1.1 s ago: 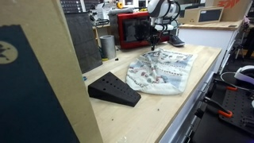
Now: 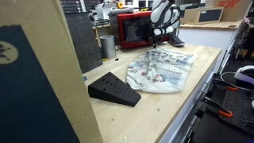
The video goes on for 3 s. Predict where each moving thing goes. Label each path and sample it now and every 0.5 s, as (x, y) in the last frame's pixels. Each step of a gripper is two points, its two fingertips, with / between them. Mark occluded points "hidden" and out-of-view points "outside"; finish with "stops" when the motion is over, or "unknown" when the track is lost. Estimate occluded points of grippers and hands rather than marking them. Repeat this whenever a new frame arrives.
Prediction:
gripper: (155, 47)/(155, 47) (155, 42)/(153, 43) (164, 33)/(156, 35) (173, 24)/(163, 27) (176, 19)/(167, 22) (179, 12)/(169, 14) (179, 5)/(170, 7)

